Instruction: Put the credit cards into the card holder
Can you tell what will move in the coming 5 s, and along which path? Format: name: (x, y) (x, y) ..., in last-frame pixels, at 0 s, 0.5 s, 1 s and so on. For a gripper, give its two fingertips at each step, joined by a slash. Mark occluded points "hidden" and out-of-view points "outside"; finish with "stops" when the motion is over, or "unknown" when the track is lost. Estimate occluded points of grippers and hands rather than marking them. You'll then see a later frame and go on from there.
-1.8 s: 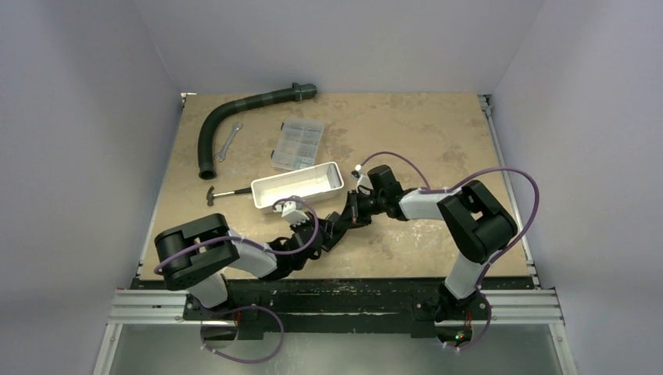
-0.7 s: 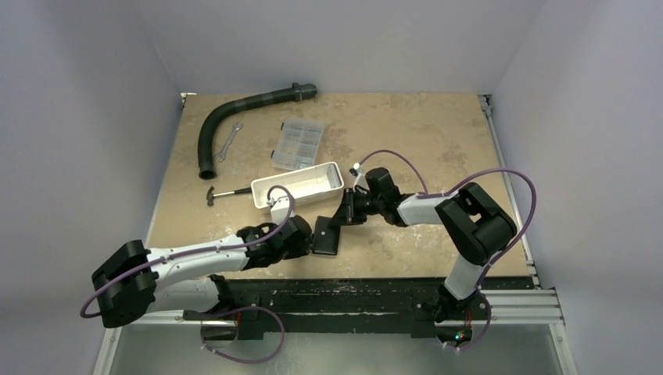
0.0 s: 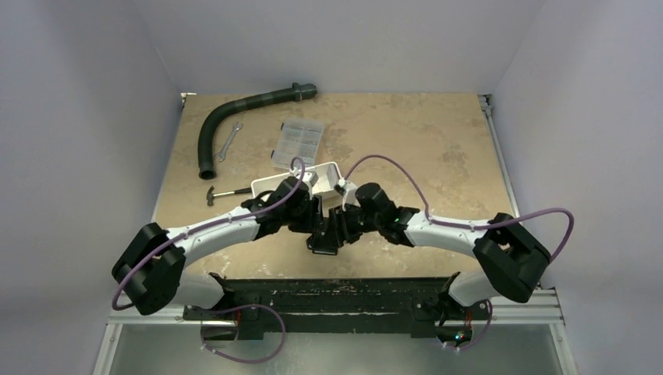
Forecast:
robot's left gripper: (313, 226)/(326, 228) (318, 235)/(329, 237) (328, 253)/(339, 255) (318, 227)/(327, 228) (306, 244)/(317, 245) (305, 247)/(316, 248) (306, 247)/(317, 248) (307, 247)/(317, 249) (306, 247)/(317, 249) (306, 247)/(317, 248) (315, 239)/(326, 241)
robot's right gripper: (320, 245)/(329, 240) (331, 253)/(335, 253) (351, 210)/(367, 210) (336, 240)/(346, 235) (332, 252)/(337, 248) (332, 253)/(332, 253) (326, 243)/(326, 243) (325, 240)/(325, 240) (322, 239)/(322, 239) (325, 238)/(325, 238) (333, 240)/(333, 240)

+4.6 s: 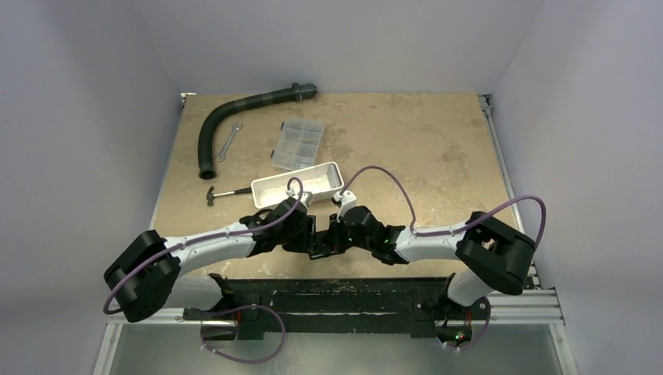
robot's left gripper: (306, 246)/(317, 248) (317, 237)/(327, 239) (299, 235)/(312, 238) (302, 265)/(307, 265) (313, 238)/(317, 238) (295, 234)/(301, 234) (294, 242)/(302, 242) (295, 248)/(304, 248) (296, 248)/(305, 248) (297, 247)/(306, 248) (310, 251)/(316, 250)
robot's right gripper: (325, 238)/(325, 238) (333, 239)/(333, 239) (335, 220)/(347, 218) (341, 230)/(345, 229) (338, 256)/(344, 255) (324, 245)/(338, 244) (319, 248)/(329, 252) (319, 245)/(322, 246) (321, 242)/(325, 243) (321, 243)/(323, 243) (320, 244)/(320, 244)

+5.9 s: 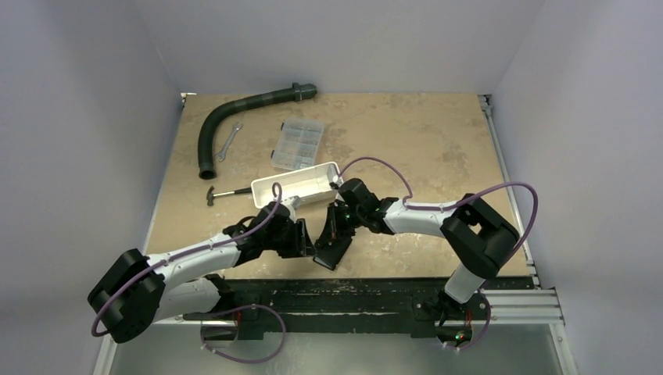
robot's right gripper: (321, 241)/(321, 241) (318, 240)/(318, 240) (319, 240)/(319, 240) (326, 240)/(326, 240) (330, 241)/(330, 241) (332, 237)/(334, 237) (327, 236)/(333, 236) (325, 238)/(329, 238) stops

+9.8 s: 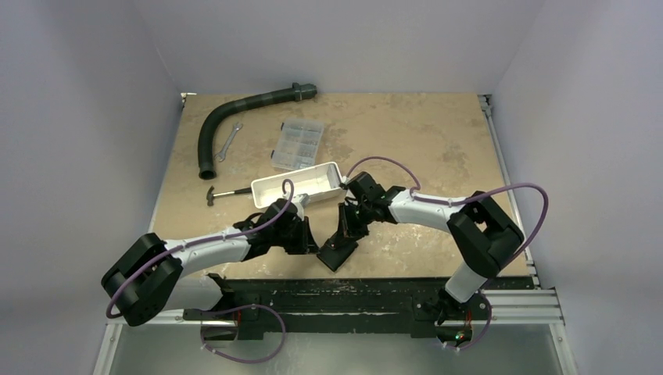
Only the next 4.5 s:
black card holder: (337, 251) (337, 251) (337, 251) (339, 250) (343, 249) hidden hidden (458, 198) (470, 198) (470, 198)
robot's left gripper: (318, 250)/(319, 250) (318, 250)/(319, 250) (319, 250)/(319, 250) (321, 249)/(322, 249) (310, 230)/(321, 230) (270, 216)/(287, 214) (268, 214)/(285, 211) (281, 215)/(297, 214) (286, 199)/(305, 198) (253, 123)/(278, 122)
robot's right gripper: (337, 245)/(337, 245) (339, 245)/(339, 245) (333, 241)/(342, 240) (345, 211)/(367, 208) (332, 256)/(354, 240) (326, 256)/(344, 241) (388, 204)/(406, 203) (446, 187)/(463, 189) (449, 157)/(479, 164) (500, 110)/(543, 119)

